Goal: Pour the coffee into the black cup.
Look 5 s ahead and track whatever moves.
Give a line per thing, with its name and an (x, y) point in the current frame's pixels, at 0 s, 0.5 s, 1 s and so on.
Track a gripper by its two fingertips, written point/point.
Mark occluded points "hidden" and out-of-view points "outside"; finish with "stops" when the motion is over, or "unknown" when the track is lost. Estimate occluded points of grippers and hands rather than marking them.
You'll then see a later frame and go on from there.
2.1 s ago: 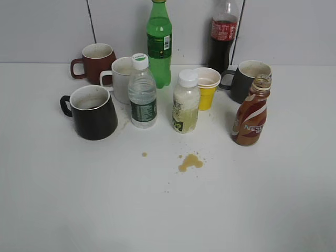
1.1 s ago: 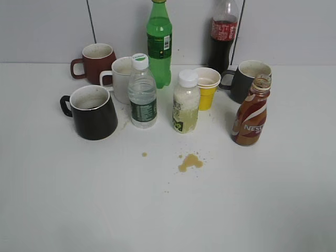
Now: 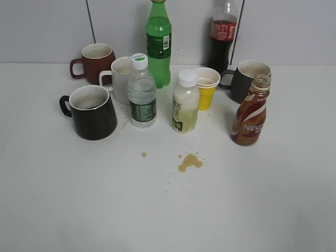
black mug with white interior: (92, 112) (92, 112) (92, 112) (92, 112) (92, 112) (92, 112) (93, 109) (95, 106) (95, 106) (97, 105) (106, 107)
robot's left gripper: outside outside outside/(10, 72) (35, 97)/(47, 100) (37, 109)/(50, 111) (55, 101)/(66, 105) (66, 94)/(77, 100) (81, 88)/(84, 89) (83, 86)/(84, 86) (72, 82)/(73, 83) (83, 89)/(84, 90)
robot's right gripper: outside outside (335, 56)/outside (310, 56)/outside (269, 102)/(301, 95) (256, 115)/(286, 108) (256, 112)/(286, 105) (258, 116)/(287, 108) (249, 138)/(277, 129) (239, 127)/(265, 121) (233, 119)/(254, 115)

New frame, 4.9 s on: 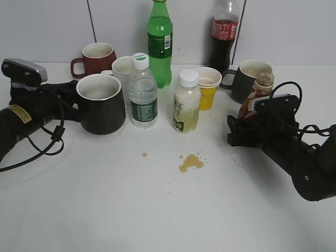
black mug with white interior: (100, 104) (126, 116) (159, 122) (173, 130) (180, 133) (181, 134) (182, 135) (182, 136) (182, 136) (180, 134) (169, 129)
brown Nescafe coffee bottle: (254, 110) (255, 105) (247, 71) (231, 66) (223, 64) (221, 66) (220, 68) (219, 69) (222, 67) (231, 60) (243, 58)
robot's left gripper: (78, 86)/(80, 87) (104, 95)/(105, 96) (138, 99)/(140, 100) (152, 104)/(154, 104) (159, 107)/(160, 108) (161, 108)/(162, 109) (161, 108)/(163, 109) (161, 108)/(163, 109) (161, 108)/(163, 109) (161, 107)/(163, 108) (148, 102)/(149, 103)
robot's right gripper: (232, 120)/(256, 116) (235, 121)/(257, 115) (230, 84)/(251, 66) (220, 73)/(233, 48) (217, 68)/(225, 42) (218, 67)/(224, 42) (219, 66)/(223, 41) (219, 64)/(223, 39) (219, 64)/(223, 39) (217, 64)/(226, 38) (226, 65)/(247, 45)

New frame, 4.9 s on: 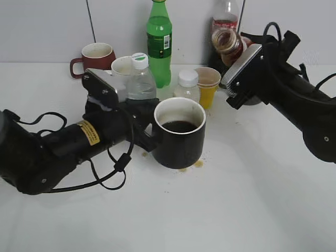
black mug with white interior: (178, 133) (122, 109) (90, 100) (94, 106) (94, 110) stops
brown Nescafe coffee bottle: (238, 55) (268, 76) (273, 106) (267, 107) (266, 107) (261, 107) (258, 109) (258, 111) stops
robot's left gripper: (155, 104)/(157, 105) (96, 90)/(98, 91) (60, 90)/(62, 90) (67, 95)/(68, 96) (67, 98)/(71, 98) (57, 105)/(68, 106) (46, 108)/(57, 109) (32, 112)/(45, 112) outside outside outside
robot's right gripper: (225, 62)/(244, 41) (242, 90)/(266, 83) (251, 124)/(275, 119) (246, 124)/(269, 120) (246, 124)/(269, 120) (240, 123)/(262, 119) (235, 124)/(263, 120) (247, 142)/(277, 138) (276, 155)/(308, 150) outside outside

